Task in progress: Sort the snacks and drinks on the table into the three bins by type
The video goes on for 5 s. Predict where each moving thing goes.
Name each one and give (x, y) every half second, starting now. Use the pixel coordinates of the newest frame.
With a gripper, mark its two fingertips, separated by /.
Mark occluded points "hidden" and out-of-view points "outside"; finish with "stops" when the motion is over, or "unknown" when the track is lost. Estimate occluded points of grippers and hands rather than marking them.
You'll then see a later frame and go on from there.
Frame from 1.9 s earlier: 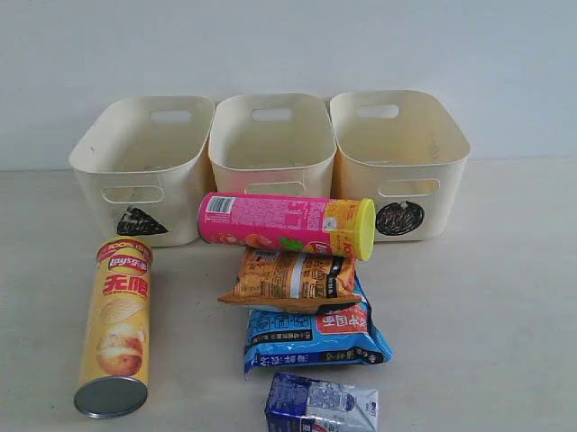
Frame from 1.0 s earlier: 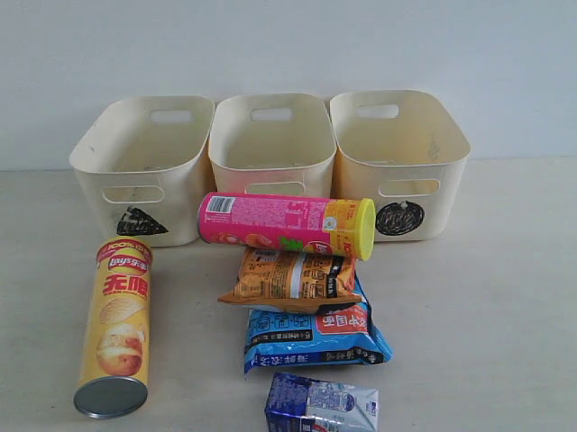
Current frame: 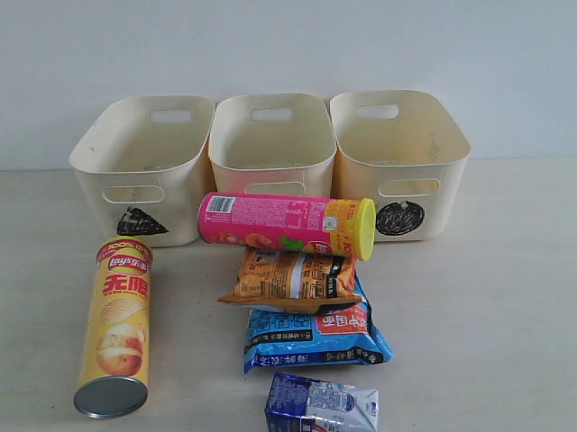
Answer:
pink chips can: (287, 225) (287, 225) (287, 225) (287, 225) (287, 225) (287, 225) (285, 224) (281, 223) (284, 228) (285, 217) (274, 188)
robot's right gripper: outside outside outside (462, 139)/(497, 146) (341, 188)/(391, 161) (309, 196)/(349, 167) (299, 215)/(335, 186) (293, 231)/(328, 202) (298, 239)/(328, 214) (289, 203)/(319, 179) (281, 190)/(312, 166)

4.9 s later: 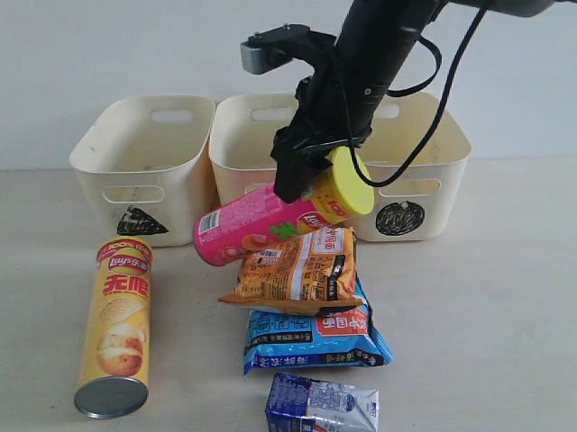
pink chips can: (283, 210) (236, 100) (187, 17) (131, 45) (124, 69) (133, 112) (159, 142) (156, 144) stops
robot's right gripper: (283, 196)/(313, 172) (246, 115)/(280, 96) outside (121, 38)/(171, 22) (112, 91)/(157, 76) (112, 89)/(164, 71) (115, 88)/(169, 70) (180, 116)/(180, 116) (201, 120)/(201, 120) (318, 162)/(318, 162) (367, 239)/(367, 239)

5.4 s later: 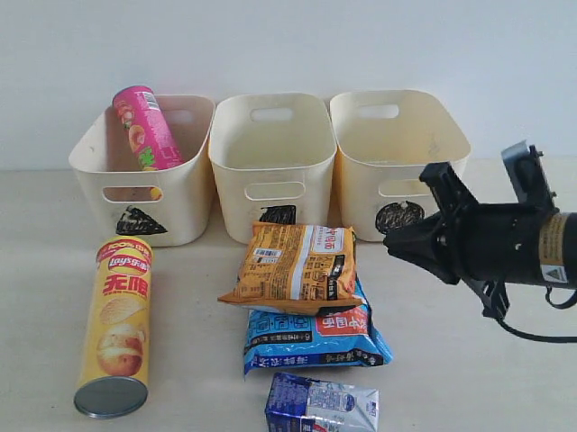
pink chips can: (153, 146) (153, 146) (153, 146) (155, 149) (155, 162) (154, 177) stops
orange snack bag: (296, 268) (296, 268) (295, 268) (294, 268) (292, 267) (289, 266) (281, 265) (267, 237) (294, 162) (387, 93) (421, 69)
robot's right gripper: (385, 238)/(385, 239) (358, 256)/(377, 307) (339, 235)/(361, 280) (326, 246)/(350, 291) (309, 237)/(336, 278) (311, 260)/(323, 277) (304, 259)/(314, 274) (290, 220)/(299, 234) (298, 137)/(306, 153) (421, 75)/(425, 94) (457, 49)/(463, 66)

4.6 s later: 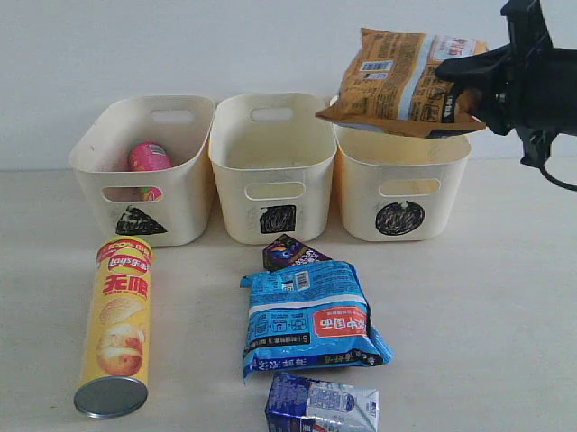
orange snack bag: (408, 85) (424, 65) (415, 122) (408, 164) (406, 177) stops
robot's right gripper: (440, 70)/(444, 88) (453, 50)/(460, 66) (437, 81)/(443, 95) (427, 67)/(448, 112) (438, 62)/(438, 62) (389, 71)/(389, 71) (405, 168)/(405, 168) (466, 202)/(466, 202) (494, 278)/(494, 278) (342, 313)/(398, 322) (338, 270)/(387, 302)

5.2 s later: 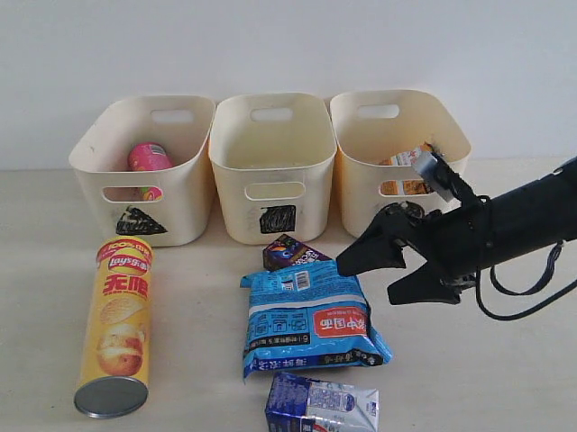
blue snack bag: (311, 318) (311, 318) (296, 320) (321, 227) (345, 134) (384, 89) (433, 75) (426, 118) (417, 154) stops
robot's right gripper: (337, 270)/(384, 297) (328, 287)/(373, 324) (290, 319)/(331, 338) (311, 316)/(324, 321) (319, 175)/(332, 180) (423, 58)/(438, 63) (436, 80)/(451, 82) (432, 111)/(447, 113) (417, 107)/(463, 114) (450, 55)/(451, 55) (481, 98)/(481, 98)

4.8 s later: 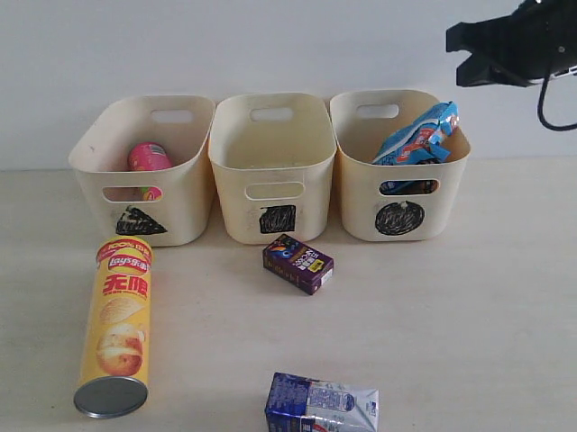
robot's left gripper: outside outside outside outside outside outside outside outside/(17, 242) (26, 282)/(107, 264) (73, 295)/(143, 280) (108, 324)/(164, 305)
robot's right gripper: (458, 76)/(458, 76) (538, 77)/(538, 77) outside outside outside outside outside outside outside stops

